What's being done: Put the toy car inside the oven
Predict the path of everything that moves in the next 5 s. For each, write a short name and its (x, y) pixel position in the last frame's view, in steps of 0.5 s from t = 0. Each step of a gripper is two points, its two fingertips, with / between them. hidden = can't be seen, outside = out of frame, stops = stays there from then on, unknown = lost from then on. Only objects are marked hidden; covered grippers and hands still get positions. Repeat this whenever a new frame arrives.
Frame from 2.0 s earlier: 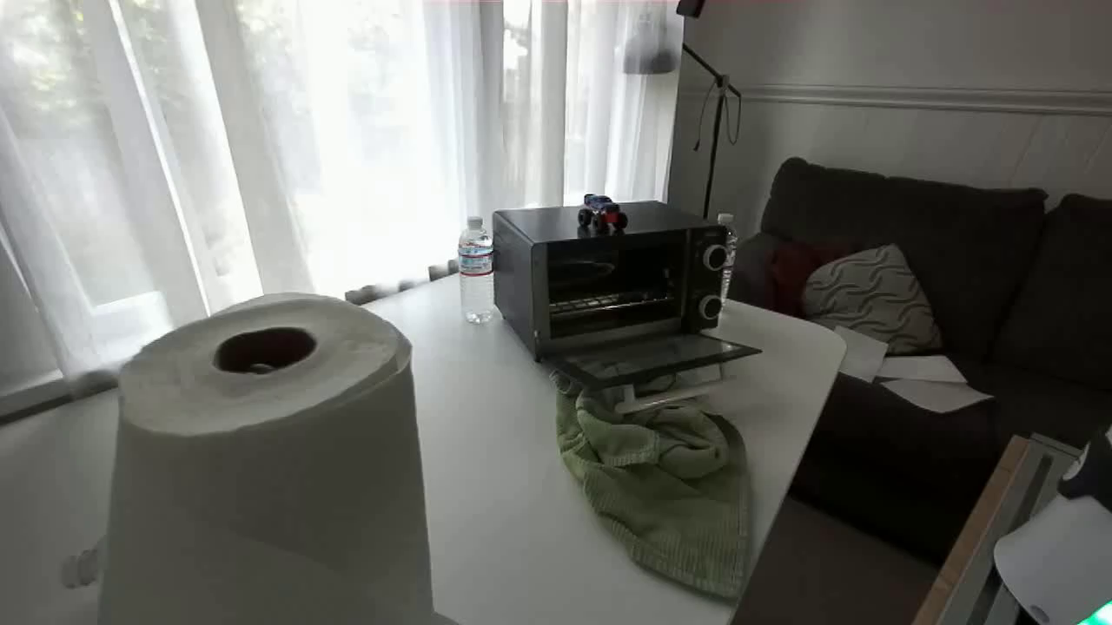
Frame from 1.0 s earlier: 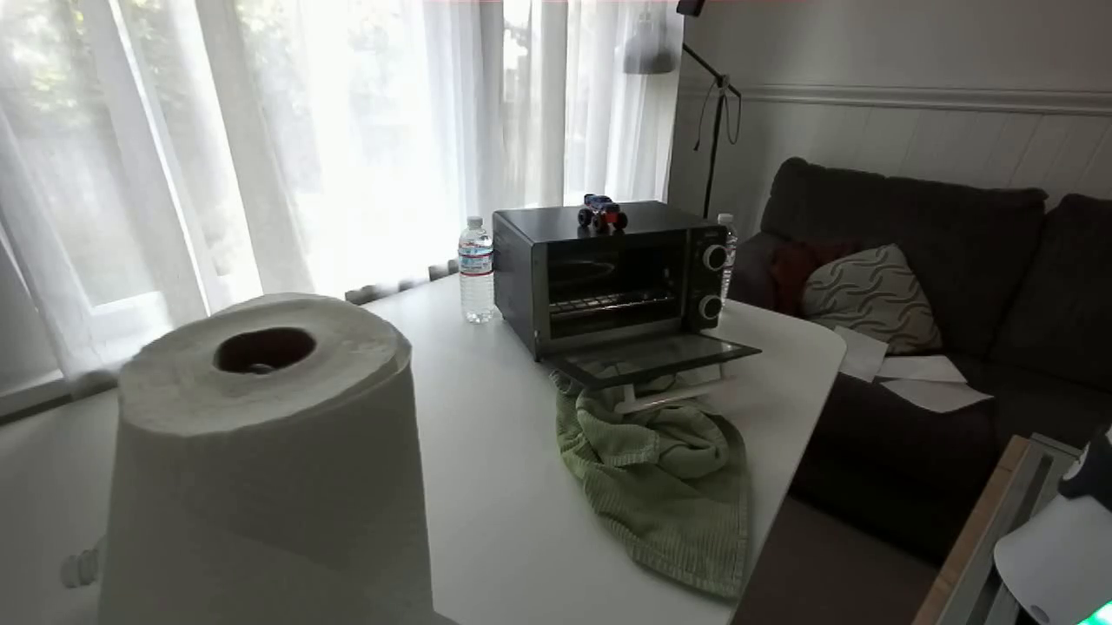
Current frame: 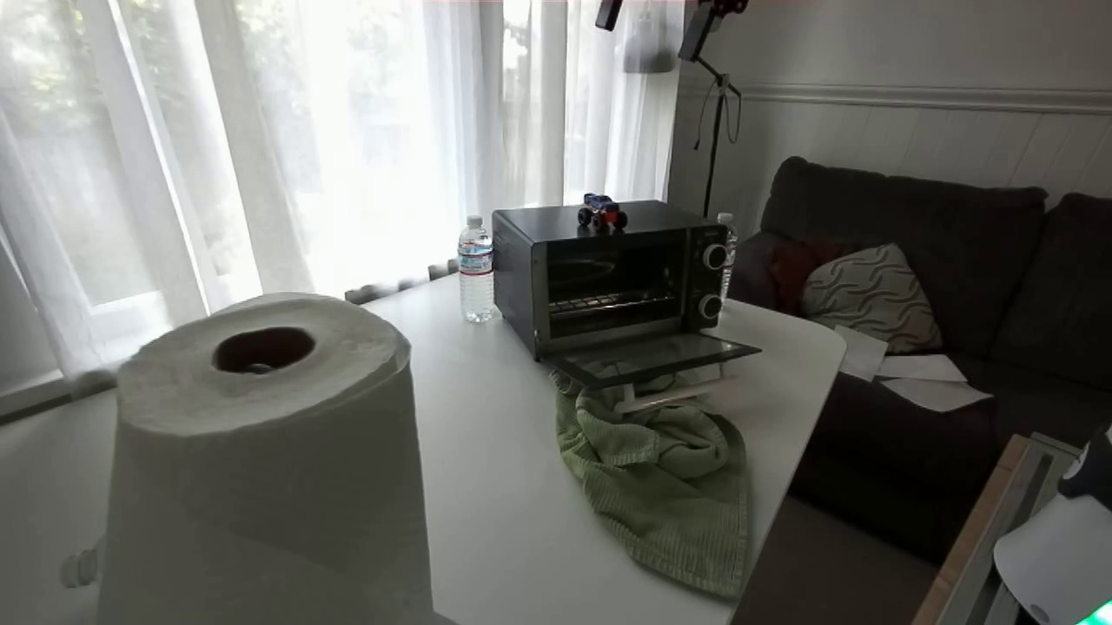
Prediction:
blue and red toy car: (601, 215) (601, 215) (601, 215) (601, 215) (601, 215) (601, 215) (601, 215) (601, 215) (601, 215) (611, 212) (656, 218)
gripper: (685, 61)/(609, 34) (695, 139)/(634, 129) (674, 164)/(625, 166) (649, 177)/(603, 182) (639, 189)/(594, 194) (629, 202)/(594, 205) (624, 203)/(593, 206) (618, 203)/(594, 206) (614, 206)/(594, 208) (614, 204)/(600, 205) (664, 205)/(647, 206)

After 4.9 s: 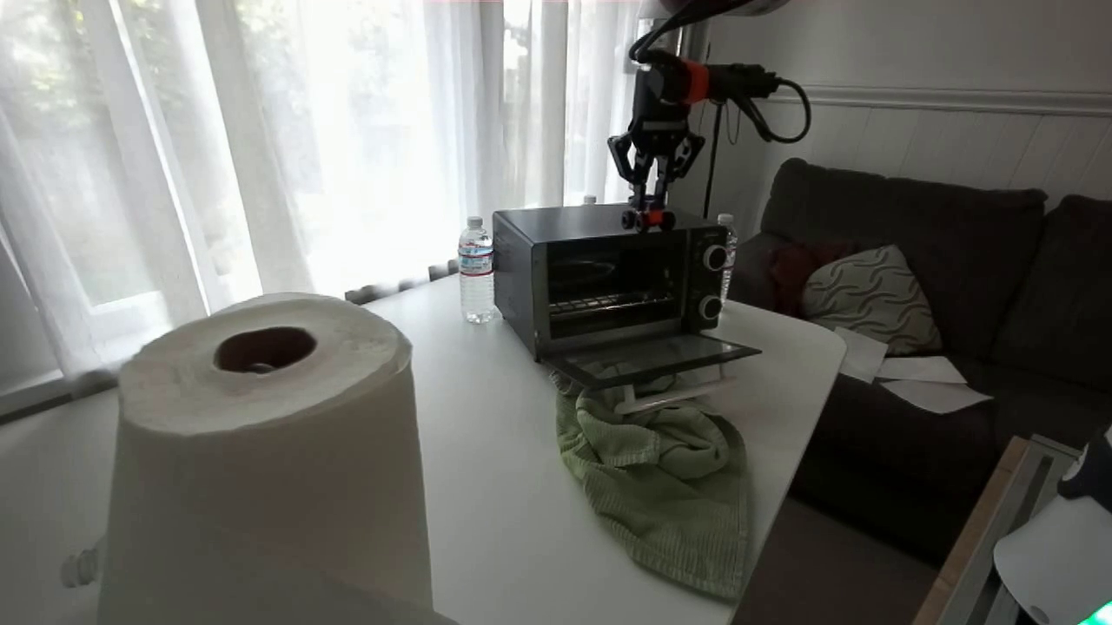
blue and red toy car: (648, 214) (704, 245) (710, 269) (689, 288) (655, 290) (629, 289) (614, 294) (612, 294) stops
gripper: (657, 206)/(640, 208) (717, 226)/(696, 229) (732, 272)/(709, 273) (696, 282)/(675, 281) (664, 287)/(645, 285) (635, 280)/(617, 278) (622, 285)/(605, 284) (618, 285)/(602, 285) (616, 283)/(600, 284) (614, 281)/(598, 282) (615, 279)/(586, 281)

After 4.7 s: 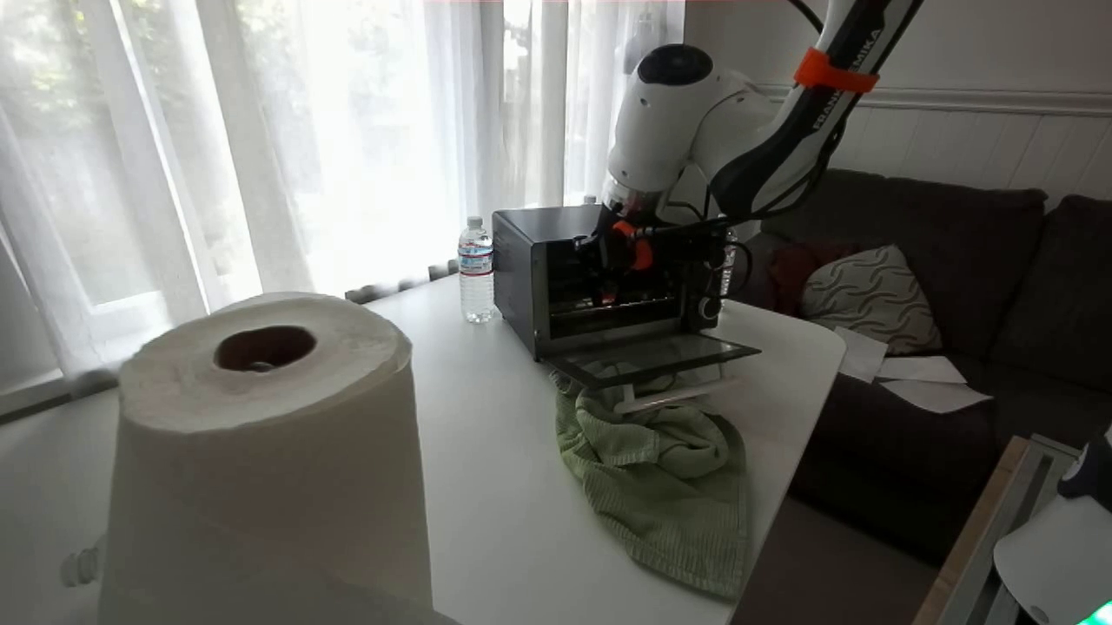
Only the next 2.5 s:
gripper: (612, 280)/(595, 281) (621, 277)/(581, 281) (626, 277)/(576, 281) (626, 280)/(576, 286) (656, 294)/(606, 300) (706, 320)/(654, 322)

